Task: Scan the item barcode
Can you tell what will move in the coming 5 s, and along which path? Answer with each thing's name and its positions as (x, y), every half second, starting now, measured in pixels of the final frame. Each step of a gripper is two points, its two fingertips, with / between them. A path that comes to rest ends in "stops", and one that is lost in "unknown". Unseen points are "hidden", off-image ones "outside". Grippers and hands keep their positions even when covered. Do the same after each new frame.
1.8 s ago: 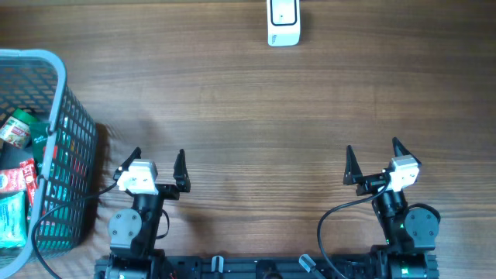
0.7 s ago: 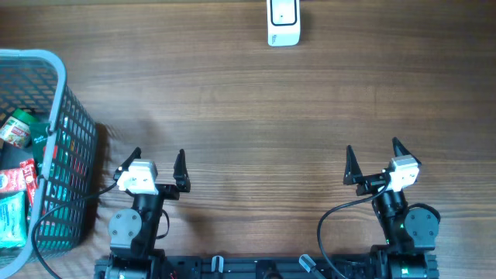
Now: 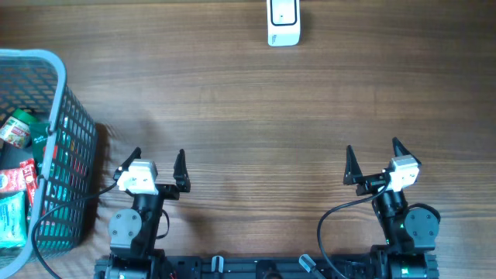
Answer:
robot's left gripper: (139, 148)/(181, 150) (139, 148)/(181, 150) (139, 148)/(181, 150) (147, 149)/(186, 152) (144, 156)/(184, 160) (142, 144)/(184, 145) (146, 149)/(186, 147) (74, 117)/(125, 94) (11, 160)/(42, 112) (2, 198)/(12, 145) outside

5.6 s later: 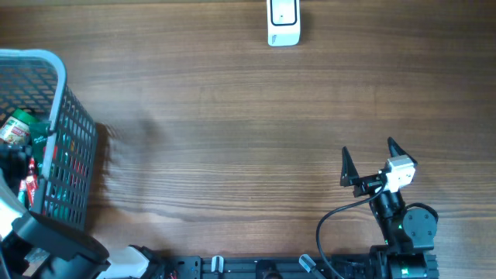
red stick sachet: (30, 184) (37, 183) (40, 184) (30, 173) (30, 118) (90, 83) (197, 106) (239, 136) (246, 151) (251, 152) (250, 155)
robot's left gripper: (12, 205)/(23, 164) (29, 205)/(45, 176) (42, 193)/(42, 193) (7, 173)/(7, 172) outside (99, 78)/(99, 78) (205, 113)/(205, 113) (245, 144)/(245, 144) (244, 157)/(244, 157) (247, 156)/(252, 157) (240, 154)/(272, 165)

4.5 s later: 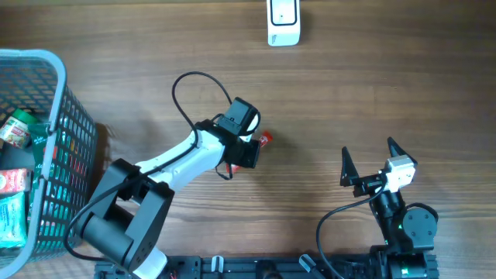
teal wipes packet: (11, 220) (11, 220) (11, 220) (11, 220) (11, 220) (11, 220) hidden hidden (3, 164) (85, 134) (189, 117)
robot's left gripper: (247, 156)/(252, 157) (240, 154)/(272, 165) (226, 132)/(262, 139) (149, 87)/(193, 82) outside (9, 213)/outside (30, 236)/(3, 207) (7, 227)/(7, 227) outside (53, 65)/(53, 65) (193, 106)/(193, 106)

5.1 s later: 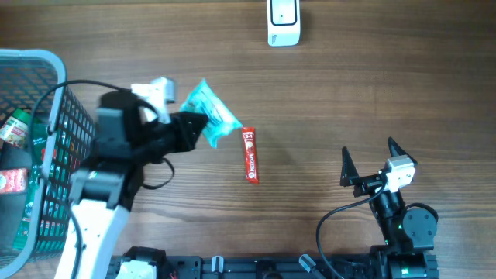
teal wipes packet: (210, 114) (224, 149) (215, 161) stops
robot's left gripper: (204, 117)/(204, 117) (224, 146)/(224, 146) (193, 157)/(228, 153) (177, 139)/(217, 135) (148, 132)/(194, 126) (124, 115)/(176, 106) (83, 122)/(139, 106) (68, 129)/(123, 107) (5, 132)/(54, 91) outside outside

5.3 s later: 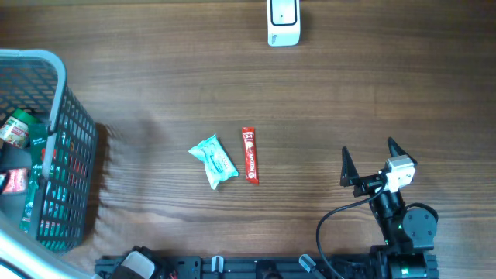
small pink-red pack: (12, 181) (12, 181) (12, 181) (12, 181) (12, 181) (12, 181) (5, 183) hidden hidden (2, 186) hidden
robot's left gripper: outside outside outside outside outside outside (10, 214)/(14, 178) (13, 195)/(13, 195) outside outside outside/(6, 164)

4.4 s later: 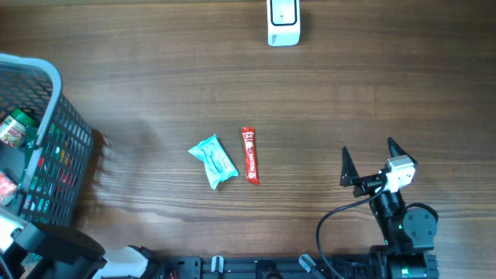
small pink-red pack: (2, 186) hidden hidden hidden (6, 55) (95, 71) (216, 92) (284, 122) (288, 145) (289, 151) (289, 151)
robot's left gripper: outside outside/(10, 165) outside/(14, 182) outside outside (133, 59)/(146, 58) (234, 97)/(249, 99) (280, 138)/(294, 142) (261, 141)/(295, 152) (205, 91)/(250, 97) (98, 96)/(147, 80)

